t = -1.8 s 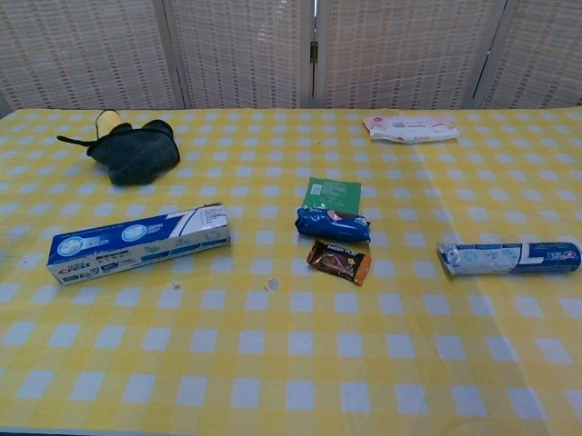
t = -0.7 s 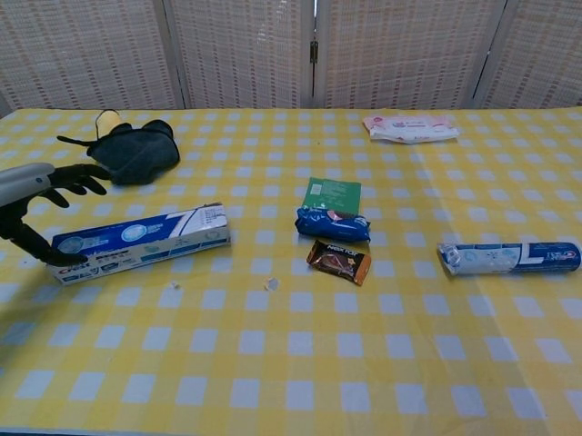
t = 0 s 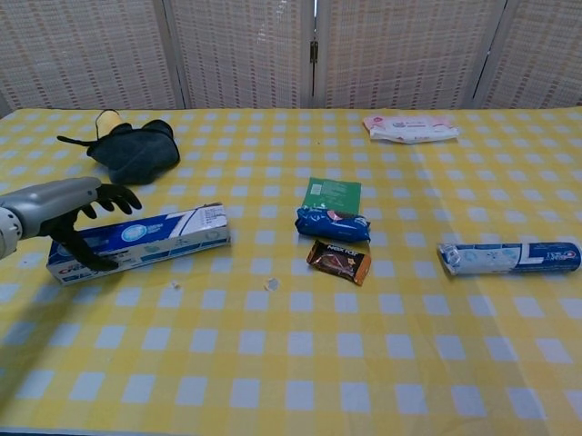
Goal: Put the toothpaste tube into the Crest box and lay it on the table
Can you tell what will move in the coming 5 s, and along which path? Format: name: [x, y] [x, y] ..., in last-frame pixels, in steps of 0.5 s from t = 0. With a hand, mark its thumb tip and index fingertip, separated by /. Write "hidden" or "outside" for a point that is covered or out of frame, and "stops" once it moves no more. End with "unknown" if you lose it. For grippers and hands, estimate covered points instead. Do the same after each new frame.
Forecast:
blue and white Crest box: [139, 243] [138, 236] [140, 229] [142, 221] [139, 215] [125, 207] [118, 203] [108, 196] [104, 180] [128, 174] [185, 174]
blue and white toothpaste tube: [513, 258] [513, 258] [513, 258] [513, 258] [513, 258] [513, 258] [511, 260] [510, 242] [507, 192] [492, 112] [463, 35]
left robot hand: [117, 266]/[140, 206] [125, 259]/[134, 211] [129, 254]/[136, 203] [129, 252]/[137, 193] [125, 247]/[134, 189] [113, 238]/[120, 178] [106, 235]/[113, 173] [98, 229]/[104, 168] [96, 214]/[97, 154] [121, 212]/[118, 149] [175, 220]/[169, 152]
right robot hand: outside outside outside outside [561, 265]/[512, 218] [519, 267]/[476, 227] [500, 271]/[471, 241] [490, 249]/[471, 219] [494, 192]/[483, 154] [507, 83]/[500, 62] [517, 0]/[509, 0]

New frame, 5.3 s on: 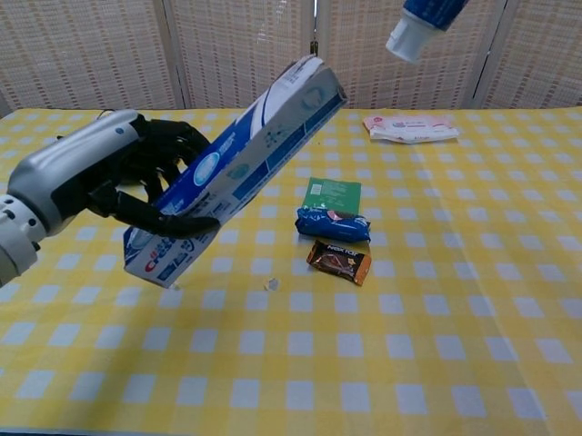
blue and white Crest box: [235, 171] [271, 154] [276, 133] [288, 110] [287, 90] [277, 75] [248, 47] [173, 9] [144, 13] [168, 45] [180, 111]
blue and white toothpaste tube: [438, 5] [387, 3] [392, 3] hidden hidden hidden hidden hidden hidden hidden hidden
left robot hand: [218, 223]/[211, 150] [254, 213]/[243, 138] [259, 193]/[246, 120] [272, 174]/[254, 102] [275, 158]/[254, 84] [267, 140]/[245, 67] [240, 84]/[215, 31] [179, 16]/[151, 0] [146, 17]/[122, 0] [164, 72]/[138, 25] [169, 150]/[144, 94]
right robot hand: outside outside [473, 0]/[459, 0] [423, 0]/[410, 0] [385, 0]/[374, 0] [371, 0]/[358, 0] [391, 0]/[367, 0] [437, 2]/[410, 0] [475, 14]/[457, 0] [501, 27]/[488, 0] [511, 30]/[501, 0]

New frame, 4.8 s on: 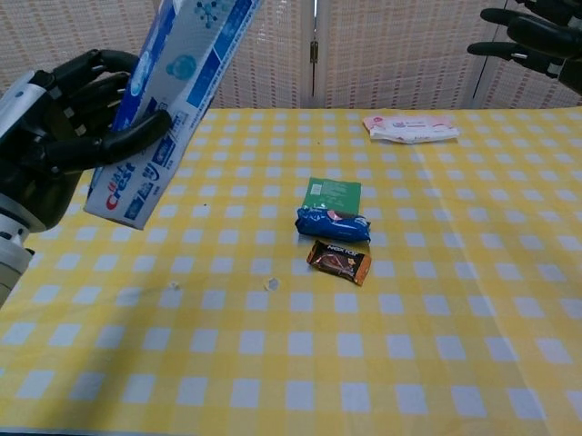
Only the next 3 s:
blue and white Crest box: [177, 82] [184, 154] [173, 256] [180, 309] [189, 314] stops
left robot hand: [170, 118]/[143, 63] [166, 199]/[146, 140] [149, 290]/[146, 228] [160, 339]/[169, 280] [164, 333]/[183, 265] [145, 316]/[170, 188] outside
right robot hand: [508, 29]/[498, 0] [515, 32]/[505, 0] [522, 29]/[511, 0] [510, 38]/[500, 0] [513, 39]/[503, 0] [522, 44]/[514, 0] outside

